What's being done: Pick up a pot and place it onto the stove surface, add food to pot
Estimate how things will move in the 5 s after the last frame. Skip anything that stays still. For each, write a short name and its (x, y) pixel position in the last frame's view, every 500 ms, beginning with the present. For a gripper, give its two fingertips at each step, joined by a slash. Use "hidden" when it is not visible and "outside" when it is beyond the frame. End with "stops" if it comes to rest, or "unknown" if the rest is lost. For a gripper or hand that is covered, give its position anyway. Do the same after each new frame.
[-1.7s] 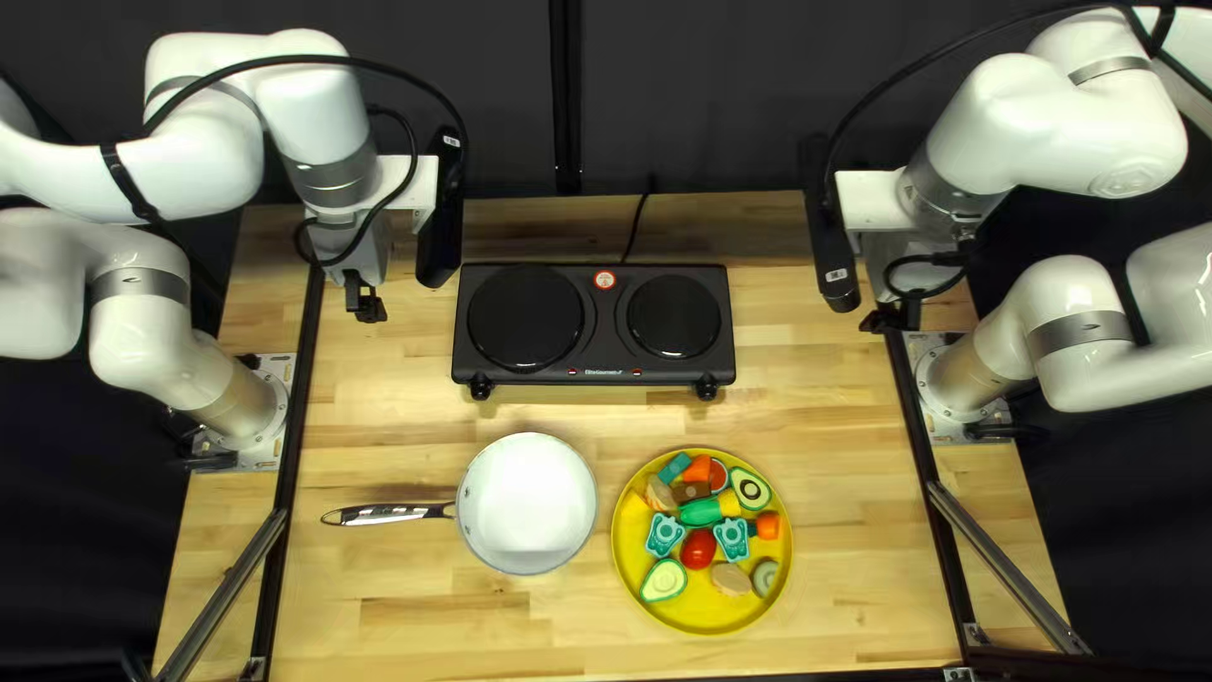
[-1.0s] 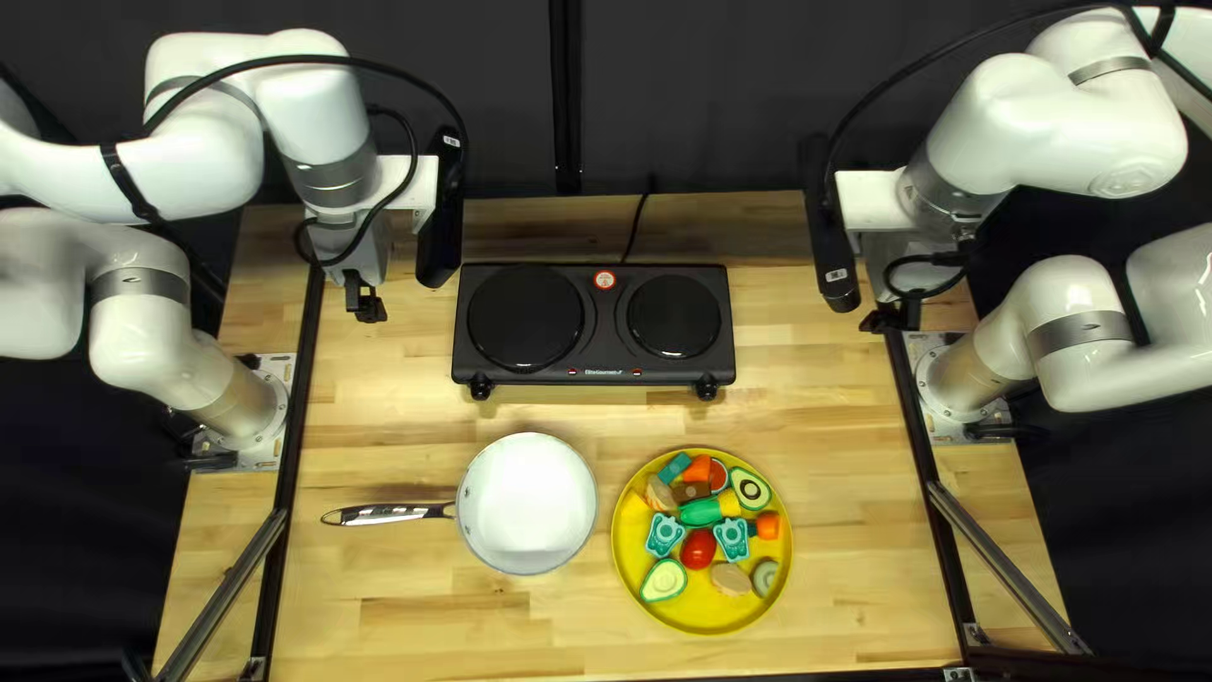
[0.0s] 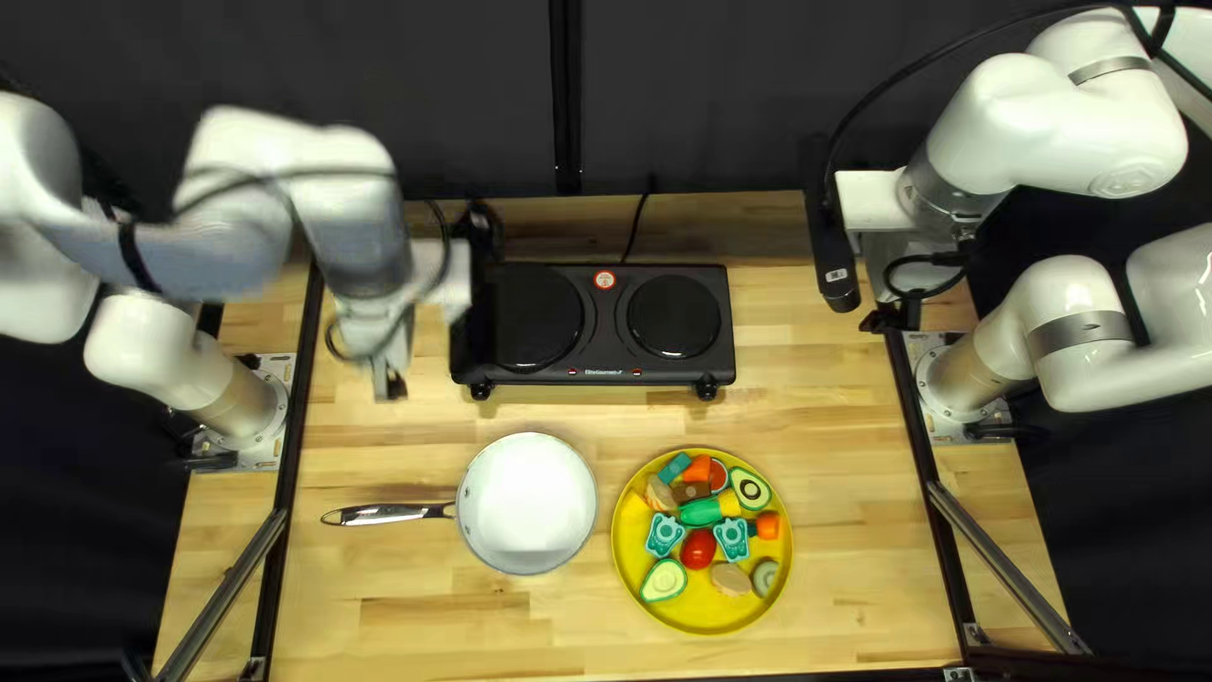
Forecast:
white saucepan with metal handle: (515, 504) (515, 504) (515, 504) (515, 504) (515, 504) (511, 502) (503, 501) (499, 501) (493, 425) (496, 366) (501, 315)
left gripper: (396, 379)/(401, 326) (423, 453)/(428, 400) (463, 526)/(466, 473) (502, 577)/(503, 523) (516, 586)/(516, 532) (514, 568)/(514, 532) (512, 552)/(512, 541) (509, 555)/(509, 545) (505, 481)/(505, 472) (508, 418)/(508, 409) (514, 363)/(514, 353)

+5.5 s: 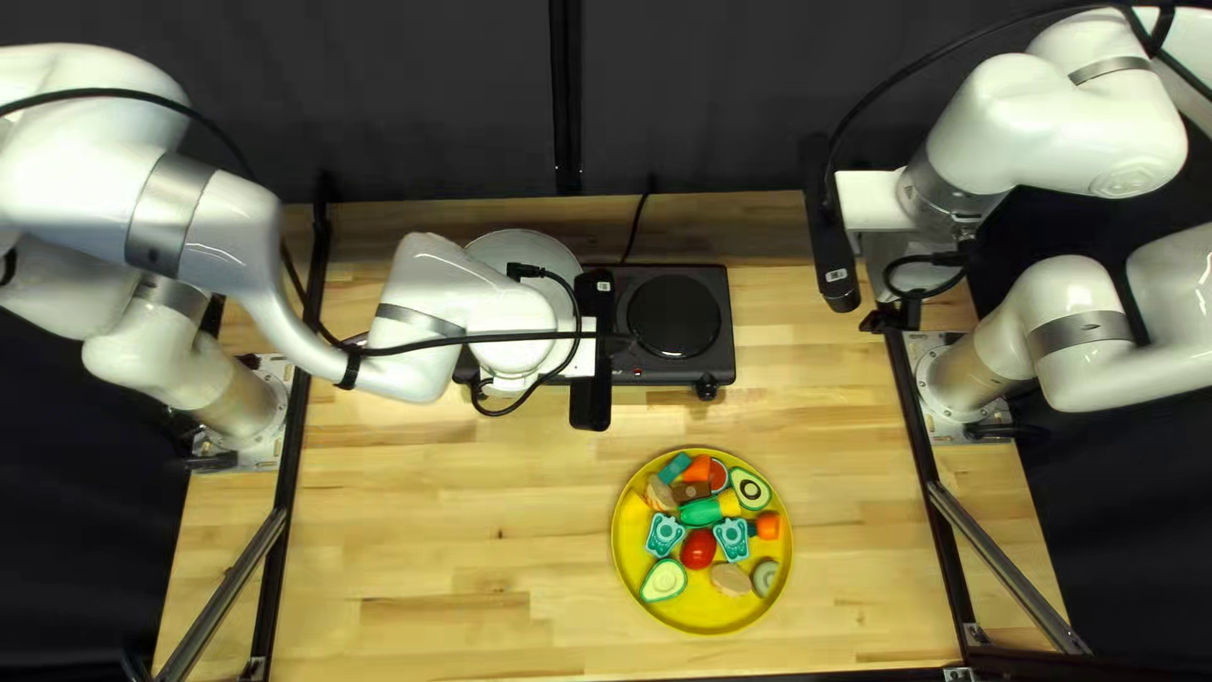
left gripper: (523, 349)/(523, 339) (523, 352)/(523, 343) (523, 354)/(523, 344) (524, 351)/(524, 342) (526, 347)/(526, 337) (528, 349)/(528, 337) (530, 363)/(530, 325) (526, 389)/(526, 336) (518, 441)/(518, 388) (525, 520)/(525, 465) (569, 584)/(570, 529)

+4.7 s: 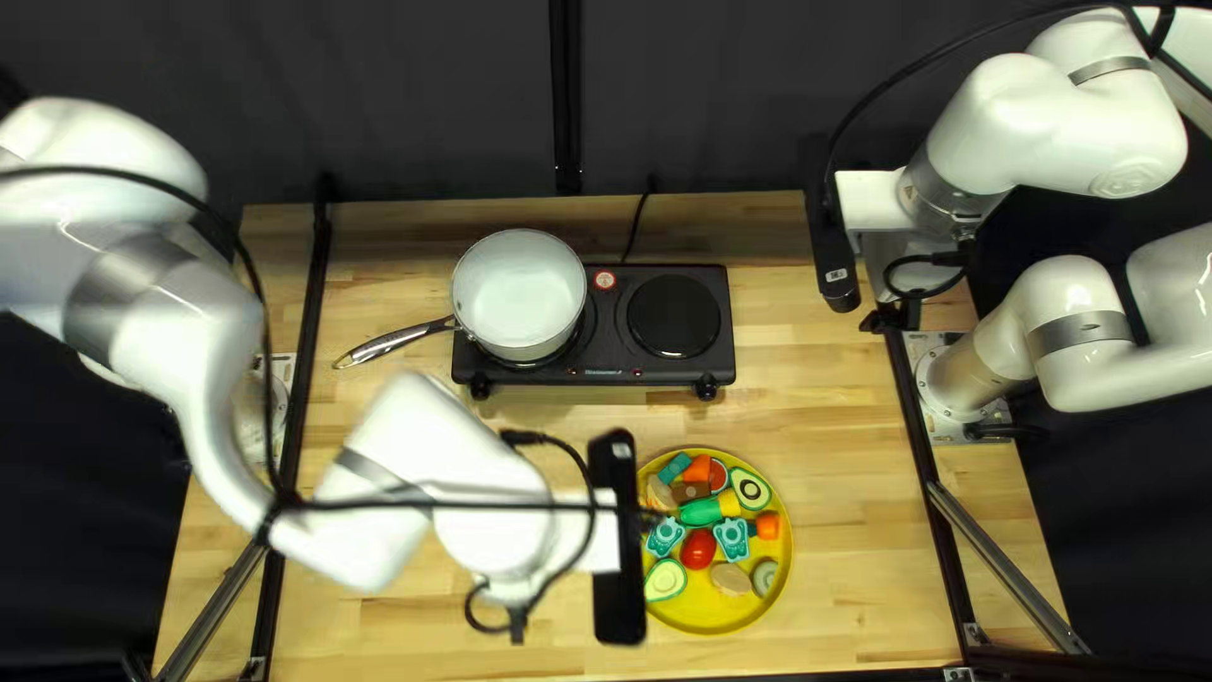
yellow plate of toy food: (701, 540) (701, 540) (701, 540) (701, 540) (701, 540) (701, 540) (701, 540) (701, 540) (696, 540) (668, 541) (653, 542)
teal toy pepper half: (665, 536) (665, 536) (665, 536) (665, 536) (665, 536) (665, 536) (665, 536) (665, 536) (660, 533) (630, 531) hidden
beige toy potato half: (731, 580) (731, 580) (731, 580) hidden hidden hidden (731, 580) (731, 580) (726, 581) (696, 584) hidden
beige toy potato half: (661, 494) (661, 494) (661, 494) (661, 494) (661, 494) (661, 494) (661, 494) (661, 494) (656, 493) (630, 491) (615, 491)
left gripper: (532, 551)/(532, 496) (590, 602)/(591, 547) (603, 613)/(619, 561) (619, 617)/(650, 571) (620, 608)/(653, 565) (618, 596)/(653, 556) (624, 577)/(642, 558) (626, 571)/(637, 560) (620, 567)/(628, 559) (589, 564)/(596, 556) (572, 562)/(579, 544)

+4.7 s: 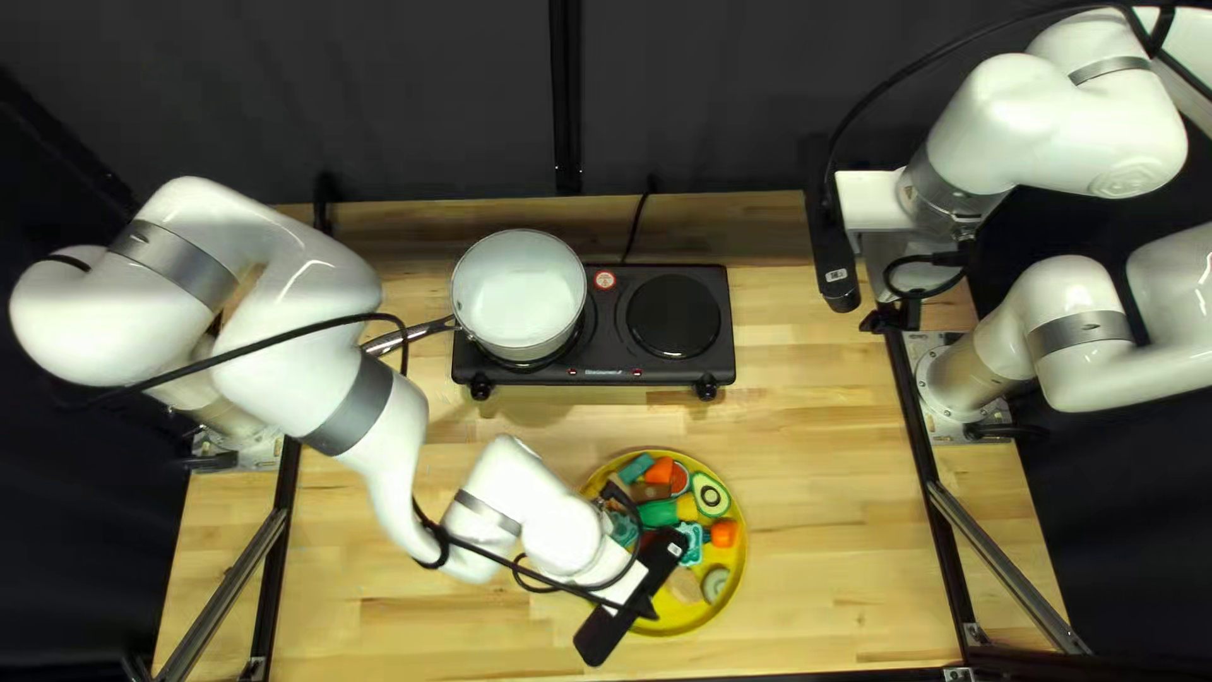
beige toy potato half: (684, 585) hidden hidden hidden hidden hidden hidden hidden hidden hidden (638, 612)
left gripper: (576, 563)/(583, 555) (571, 562)/(576, 538) (565, 561)/(568, 521) (579, 573)/(580, 522) (615, 600)/(615, 547) (628, 626)/(628, 573) (609, 621)/(612, 568) (598, 610)/(603, 559) (594, 601)/(601, 556) stops

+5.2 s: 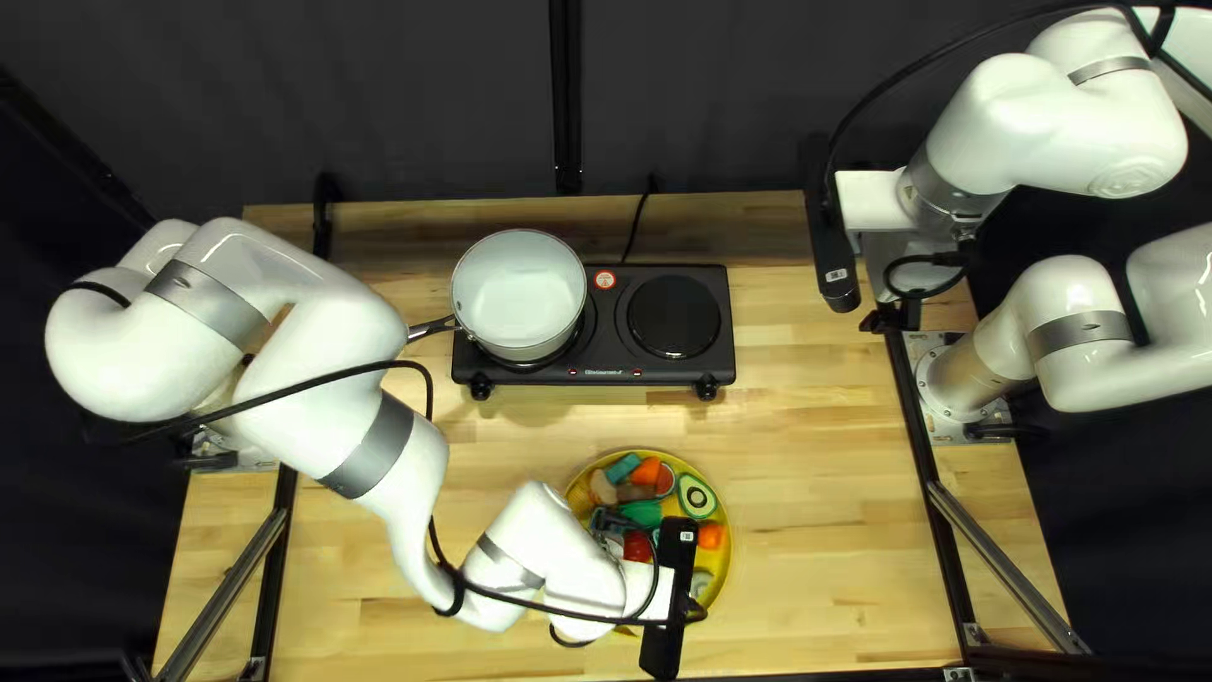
left gripper: (595, 595)/(600, 561) (565, 504)/(573, 471) (528, 369)/(534, 336) (520, 313)/(524, 279) (527, 325)/(529, 287) (525, 329)/(527, 284) (525, 343)/(528, 291) (548, 417)/(554, 365) (587, 518)/(598, 468) (597, 548)/(613, 500) (593, 544)/(612, 497)

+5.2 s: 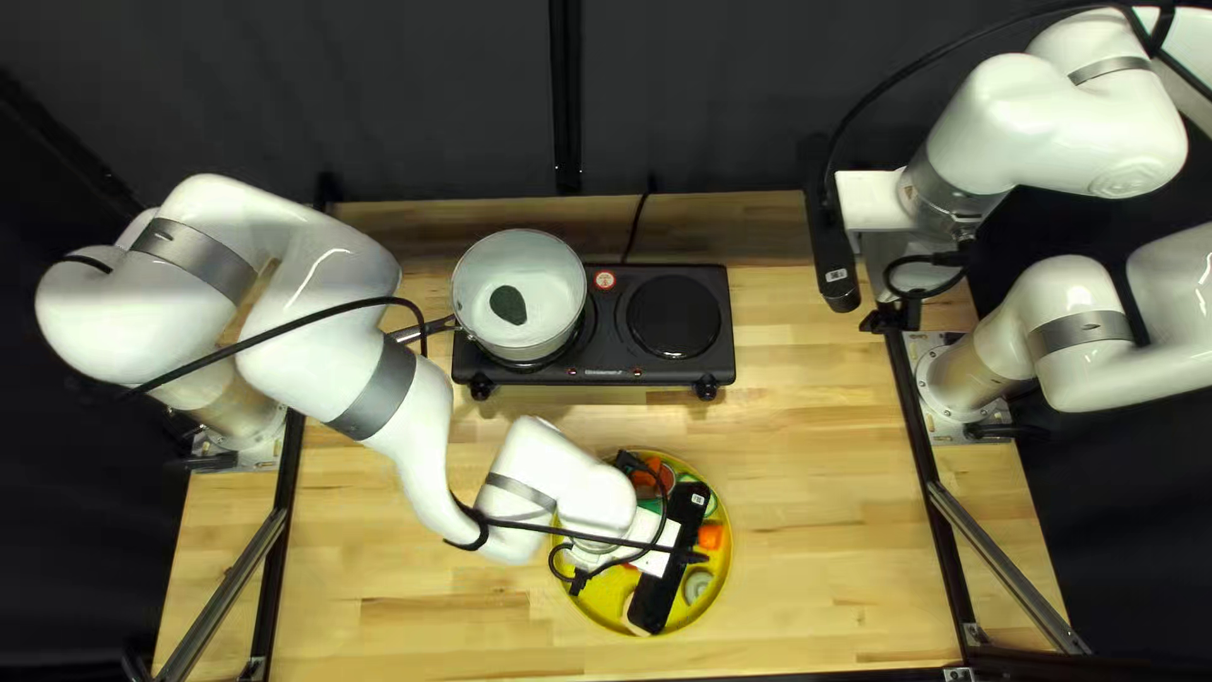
teal toy pepper half: hidden hidden hidden hidden (542, 349) (539, 332) (535, 304) (531, 286) (528, 303) stops
left gripper: (593, 548)/(612, 500) (594, 549)/(610, 508) (592, 540)/(603, 510) (584, 517)/(596, 487) (543, 403)/(556, 373) (525, 343)/(539, 311) (523, 319)/(538, 282) (519, 302)/(536, 260) (514, 329)/(533, 281) (534, 447)/(552, 398) (574, 580)/(587, 529)

